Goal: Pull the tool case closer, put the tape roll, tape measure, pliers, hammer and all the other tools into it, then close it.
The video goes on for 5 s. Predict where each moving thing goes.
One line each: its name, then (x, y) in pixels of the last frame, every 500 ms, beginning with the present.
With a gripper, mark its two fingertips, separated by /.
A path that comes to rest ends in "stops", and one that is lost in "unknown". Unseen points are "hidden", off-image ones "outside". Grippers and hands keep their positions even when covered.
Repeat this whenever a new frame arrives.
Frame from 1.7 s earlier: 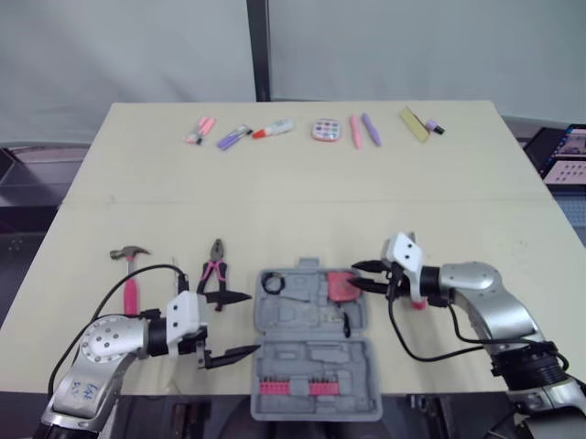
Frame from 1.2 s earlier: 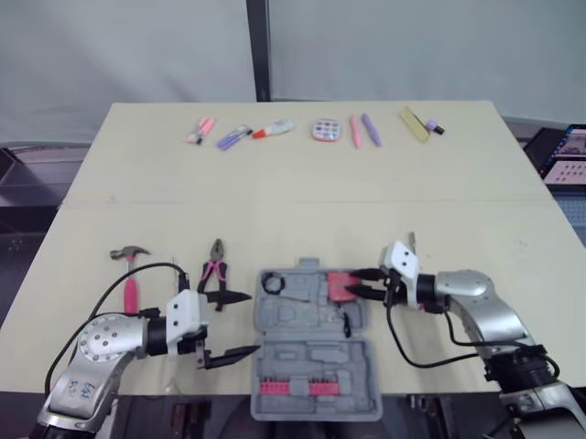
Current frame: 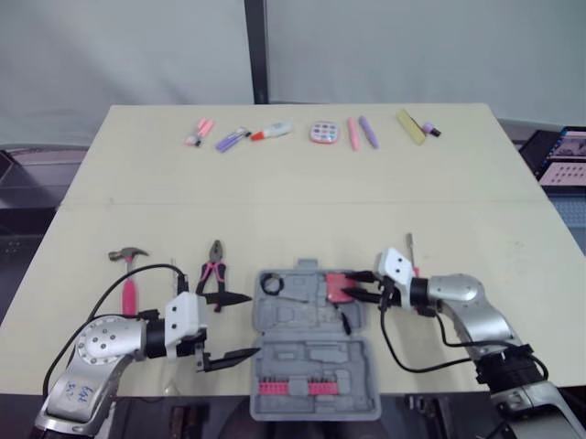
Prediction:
black tape roll: (272, 284) (275, 283) (278, 283) (280, 283) stops
pink tape measure: (342, 287) (344, 287) (347, 288) (350, 289) stops
pink and black pliers: (212, 275) (215, 275) (218, 274) (221, 273) stops
clear tester screwdriver: (176, 287) (179, 286) (183, 285) (186, 284) (186, 283) (190, 282) (191, 281) hidden hidden hidden hidden
left gripper: (253, 299)/(260, 348) (254, 295)/(262, 344) (241, 302)/(253, 349) (220, 315)/(237, 359) (204, 317)/(225, 356) (181, 302)/(214, 323) (170, 279)/(213, 286) (181, 262)/(227, 263) (196, 271)/(238, 269) (208, 275)/(240, 273) (214, 272)/(234, 271)
right gripper: (344, 275)/(341, 290) (350, 277)/(345, 292) (377, 303)/(373, 319) (412, 338)/(407, 356) (412, 338)/(406, 358) (413, 316)/(403, 354) (413, 303)/(402, 350) stops

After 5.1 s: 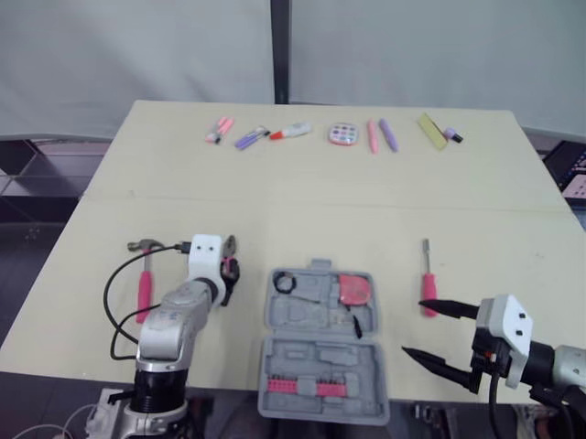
pink and black pliers: (224, 271) (201, 253) (239, 271) (277, 289) (300, 292) (306, 289) (307, 291) (310, 292) (316, 291) (322, 290) (327, 289)
left gripper: (214, 272)/(234, 271) (201, 244)/(221, 255) (240, 259)/(250, 278) (279, 274)/(279, 302) (303, 278)/(300, 306) (310, 278)/(306, 304) (311, 279)/(307, 306) (303, 278)/(301, 308) (282, 272)/(282, 309) (261, 266)/(263, 309) (242, 278)/(244, 327)
right gripper: (418, 303)/(401, 348) (417, 289)/(399, 334) (384, 283)/(371, 329) (352, 277)/(343, 325) (333, 274)/(324, 321) (327, 274)/(317, 319) (323, 279)/(315, 313) (325, 287)/(320, 304) (334, 285)/(329, 303) (343, 284)/(339, 302) (352, 282)/(347, 302)

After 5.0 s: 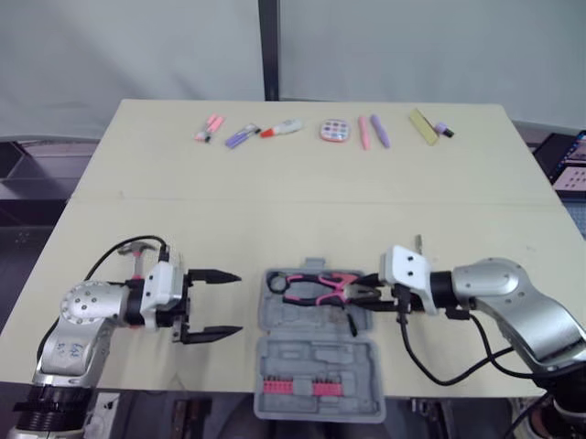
pink and black pliers: (327, 289) (309, 310) (305, 305) (302, 307) (301, 309) stops
left gripper: (242, 278)/(244, 327) (233, 292)/(235, 342) (235, 295)/(237, 347) (233, 297)/(234, 348) (235, 297)/(237, 347) (238, 296)/(240, 347) (241, 295)/(244, 347) (245, 296)/(248, 347) (249, 297)/(253, 348) (254, 299)/(258, 350) (256, 300)/(261, 350)
right gripper: (352, 282)/(347, 302) (332, 297)/(329, 316) (326, 294)/(322, 311) (324, 296)/(320, 314) (323, 297)/(320, 316) (322, 298)/(319, 318) (320, 298)/(318, 320) (312, 299)/(311, 312) (304, 299)/(304, 304) (299, 306)/(299, 311) (299, 310)/(299, 315)

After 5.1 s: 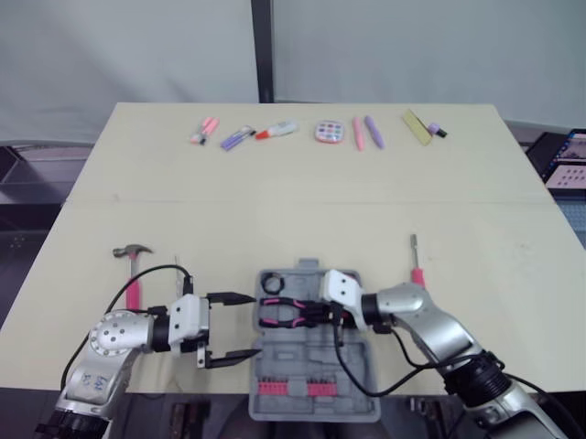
grey tool case: (313, 344) (316, 345) (316, 345) (316, 345) (317, 345) (318, 345) (318, 345) (320, 344) (320, 337) (322, 331) (323, 326)
black tape roll: (273, 283) (276, 283) (277, 283) (277, 283) (279, 283) (279, 283) (280, 283) (281, 282) (286, 274) (287, 268) (287, 265)
pink tape measure: hidden (348, 288) (347, 288) (347, 288) (348, 289) (349, 289) (350, 289) (350, 288) (354, 284) (356, 279) (355, 275)
pink and black pliers: (299, 312) (302, 313) (303, 313) (303, 313) (305, 313) (306, 313) (307, 313) (307, 312) (311, 305) (312, 299) (312, 294)
left gripper: (256, 300)/(261, 350) (235, 290)/(257, 324) (214, 297)/(246, 320) (213, 313)/(238, 328) (224, 325)/(235, 333) (238, 333)/(240, 336) (249, 334)/(251, 337) (266, 330)/(267, 333) (269, 318)/(271, 320) (271, 311)/(273, 314) (273, 307)/(275, 310)
right gripper: (299, 310)/(299, 315) (324, 305)/(324, 309) (363, 326)/(362, 329) (387, 339)/(386, 343) (394, 336)/(394, 340) (392, 331)/(391, 335) (378, 333)/(377, 336) (372, 333)/(371, 337) (370, 329)/(369, 333) (369, 323)/(369, 326) (368, 318)/(367, 320)

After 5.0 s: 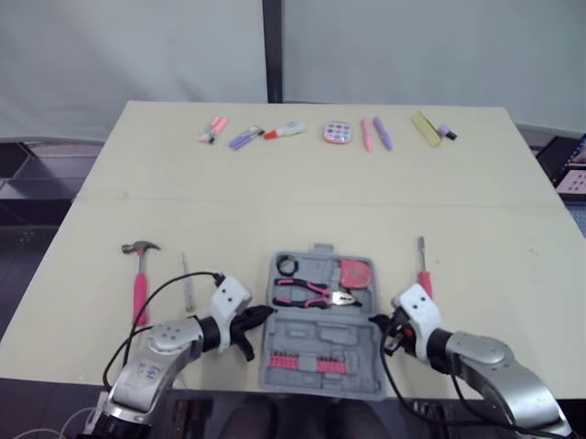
grey tool case: (323, 326) (323, 320) (322, 314) (321, 310) (320, 307) (318, 304) (323, 304) stops
black tape roll: (287, 265) (285, 264) (283, 261) (282, 257) (282, 255) (281, 252) (286, 252) stops
pink tape measure: (355, 274) (352, 270) (350, 265) (349, 262) (348, 260) (346, 256) (351, 257) stops
pink and black pliers: (312, 294) (311, 292) (310, 288) (309, 284) (308, 281) (307, 278) (311, 278) stops
left gripper: (273, 307)/(275, 310) (273, 307)/(275, 309) (274, 304)/(276, 307) (273, 300)/(275, 302) (273, 297)/(275, 300) (271, 293)/(273, 295) (257, 290)/(259, 293) (240, 297)/(242, 300) (215, 342)/(217, 345) (212, 335)/(223, 348) (197, 314)/(229, 337)
right gripper: (368, 317)/(367, 320) (367, 311)/(367, 314) (366, 305)/(365, 308) (365, 301)/(364, 304) (363, 299)/(362, 302) (362, 295)/(361, 297) (368, 296)/(367, 299) (402, 313)/(401, 316) (405, 349)/(404, 352) (412, 343)/(407, 356) (429, 317)/(414, 357)

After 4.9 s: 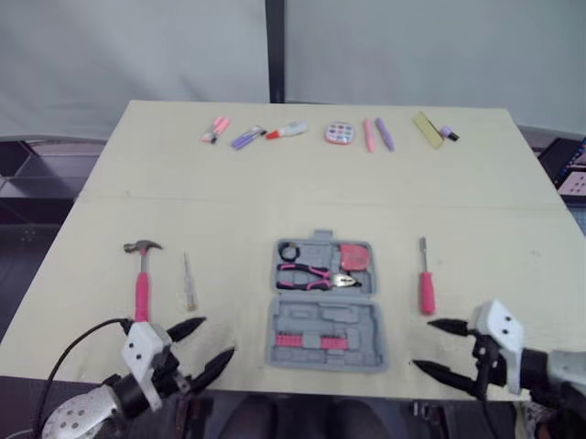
clear tester screwdriver: (190, 282) (190, 282) (190, 282) (190, 282) (190, 282) (190, 282) (189, 281) (206, 268) (243, 268) (281, 286) (309, 292)
left gripper: (206, 317)/(234, 348) (172, 304)/(212, 306) (170, 288)/(212, 289) (168, 275)/(211, 274) (170, 279)/(211, 278) (176, 282)/(207, 281) (182, 281)/(196, 281) (205, 268)/(209, 270) (242, 266)/(246, 270) (279, 284)/(282, 288) (303, 290)/(305, 294)
right gripper: (427, 322)/(412, 360) (434, 305)/(421, 348) (435, 302)/(421, 343) (435, 299)/(420, 340) (436, 301)/(422, 342) (437, 302)/(422, 343) (437, 302)/(422, 343) (435, 296)/(419, 337) (428, 294)/(414, 336) (420, 299)/(410, 344) (418, 302)/(408, 347)

